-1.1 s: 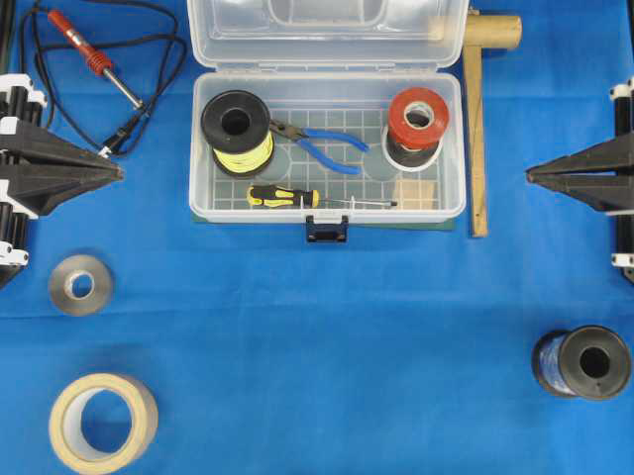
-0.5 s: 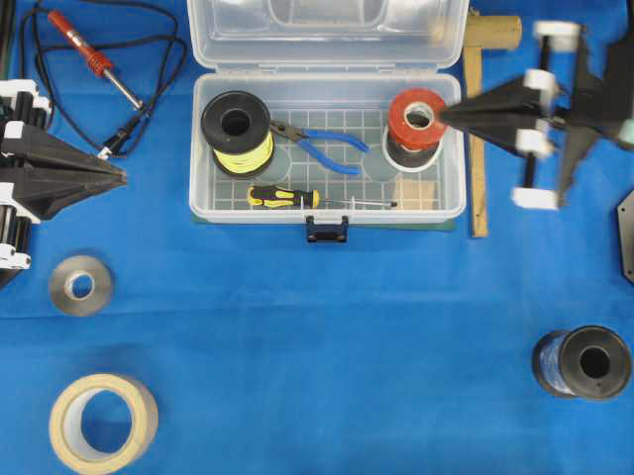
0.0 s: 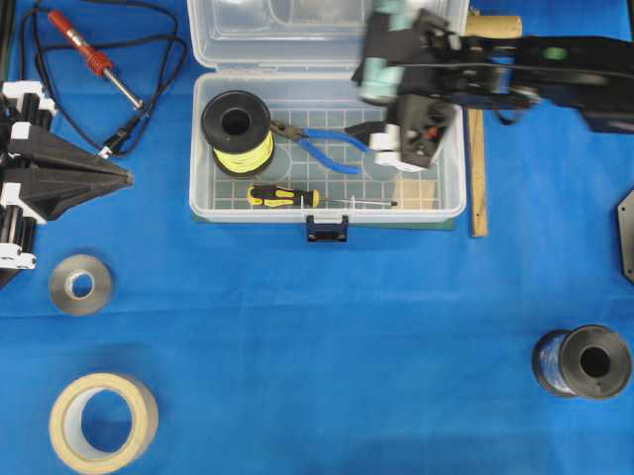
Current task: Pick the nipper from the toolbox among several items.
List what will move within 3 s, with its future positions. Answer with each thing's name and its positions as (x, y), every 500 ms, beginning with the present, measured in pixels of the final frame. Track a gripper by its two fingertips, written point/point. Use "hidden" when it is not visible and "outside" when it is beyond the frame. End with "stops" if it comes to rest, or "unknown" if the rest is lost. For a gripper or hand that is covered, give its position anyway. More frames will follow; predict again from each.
blue-handled nipper: (318, 144) (318, 144) (316, 142) (319, 126) (328, 165) (318, 307) (317, 312)
robot's left gripper: (124, 176)/(123, 183) (136, 180)/(135, 187) stops
robot's right gripper: (343, 135)/(358, 75) (329, 162)/(343, 111) (331, 144)/(334, 131) (335, 104)/(339, 89) (350, 167)/(352, 148) (338, 305)/(338, 288) (341, 312)/(342, 297)

